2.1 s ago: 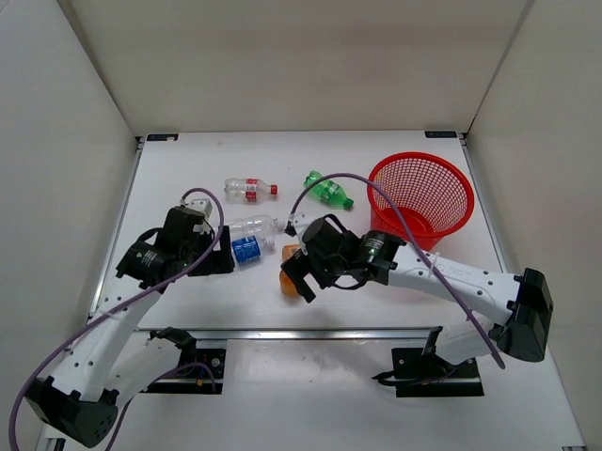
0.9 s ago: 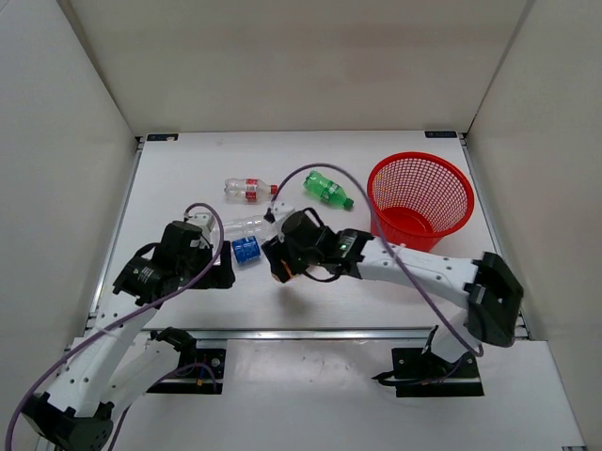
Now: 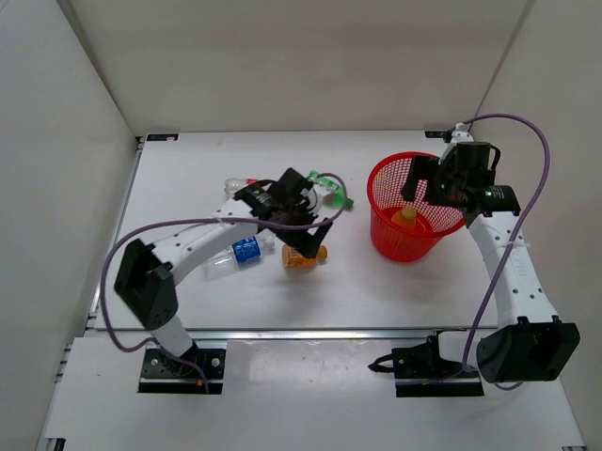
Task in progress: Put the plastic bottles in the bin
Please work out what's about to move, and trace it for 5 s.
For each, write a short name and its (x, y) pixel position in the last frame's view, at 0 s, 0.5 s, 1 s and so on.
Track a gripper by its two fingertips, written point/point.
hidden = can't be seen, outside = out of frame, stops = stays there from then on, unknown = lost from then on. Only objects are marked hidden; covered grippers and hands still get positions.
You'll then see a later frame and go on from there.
orange bottle: (404, 223) (406, 209) (407, 210) (406, 213) (409, 215) (409, 216) (408, 216) hidden hidden hidden (405, 214)
orange bottle: (304, 256) (304, 257) (325, 206) (348, 149) (428, 164) (405, 204) (405, 202) hidden hidden hidden (404, 202)
green bottle: (328, 190) (328, 190) (328, 190) (328, 190) (328, 190) (328, 190) (328, 190) (328, 190) (326, 188) (369, 172) (423, 176)
robot's left gripper: (291, 236)/(315, 254) (305, 245)/(321, 268) (292, 260)/(307, 276) (341, 147)/(365, 157) (425, 162)/(451, 175) (396, 162)/(426, 175) (202, 221)/(236, 217) (185, 264)/(220, 262) (188, 266)/(223, 265) (200, 260)/(233, 261) (209, 253)/(241, 254)
robot's right gripper: (404, 191)/(437, 194) (419, 203)/(455, 204) (424, 219)/(463, 222) (392, 265)/(424, 261) (350, 320)/(374, 303) (360, 298)/(386, 288) (323, 248)/(348, 234) (304, 184)/(329, 171) (311, 191)/(324, 185) (313, 139)/(330, 131) (411, 155)/(432, 154)

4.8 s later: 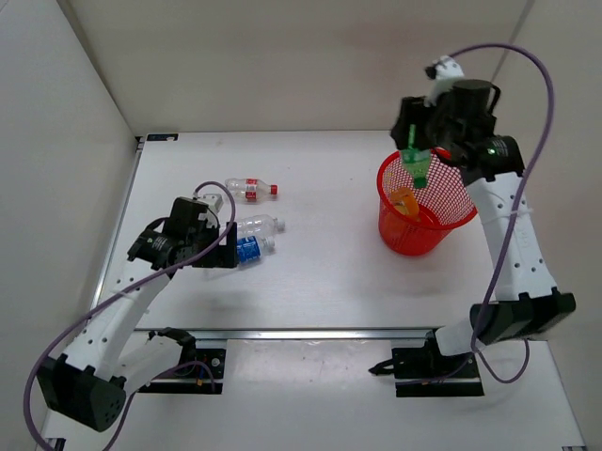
green bottle: (415, 157) (432, 197) (427, 209) stops
clear bottle with blue label: (238, 254) (238, 254) (240, 258) (244, 264) (255, 270) (300, 213) (403, 136) (425, 191) (423, 199) stops
clear unlabelled bottle: (247, 229) (247, 229) (247, 229) (247, 229) (247, 230) (248, 235) (254, 238) (255, 238) (255, 238) (259, 237) (259, 229)
robot's left gripper: (205, 258)/(238, 259) (206, 247)/(238, 251) (216, 233)/(243, 244) (226, 252)/(251, 262) (245, 267)/(265, 275) (292, 216)/(314, 223) (401, 132)/(426, 135) (402, 152)/(435, 158) (205, 190)/(239, 182) (157, 247)/(194, 236) (154, 255)/(192, 245)
robot's right gripper: (393, 132)/(415, 129) (423, 162)/(455, 165) (409, 167)/(442, 166) (411, 185)/(445, 183) (426, 203)/(464, 205) (440, 229)/(481, 234) (403, 280)/(429, 264) (392, 257)/(428, 244) (366, 225)/(401, 214) (252, 221)/(280, 203) (253, 244)/(275, 231)

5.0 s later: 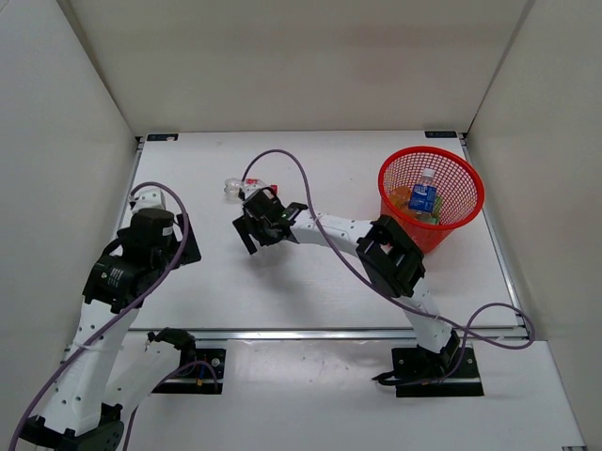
clear unlabelled bottle: (259, 228) (331, 181) (410, 145) (424, 204) (419, 195) (418, 192) stops
clear bottle with red label: (250, 189) (250, 189) (250, 189) (250, 189) (250, 189) (252, 193) (255, 201) hidden (420, 121) (441, 190) (444, 215)
robot's left gripper: (154, 255)/(192, 245) (159, 255)/(196, 246) (185, 246)/(219, 240) (226, 183)/(256, 183) (243, 146)/(266, 153) (242, 197)/(263, 200) (250, 222)/(270, 228) (287, 186)/(310, 192) (412, 144)/(433, 153) (424, 179)/(448, 192) (254, 202)/(288, 203)
robot's right gripper: (253, 244)/(275, 231) (270, 252)/(282, 244) (393, 157)/(412, 158) (419, 185)/(452, 190) (428, 179)/(465, 182) (432, 186)/(469, 189) (450, 201)/(491, 209) (413, 255)/(449, 254) (373, 287)/(403, 275) (385, 273)/(418, 267) (424, 248)/(463, 252)

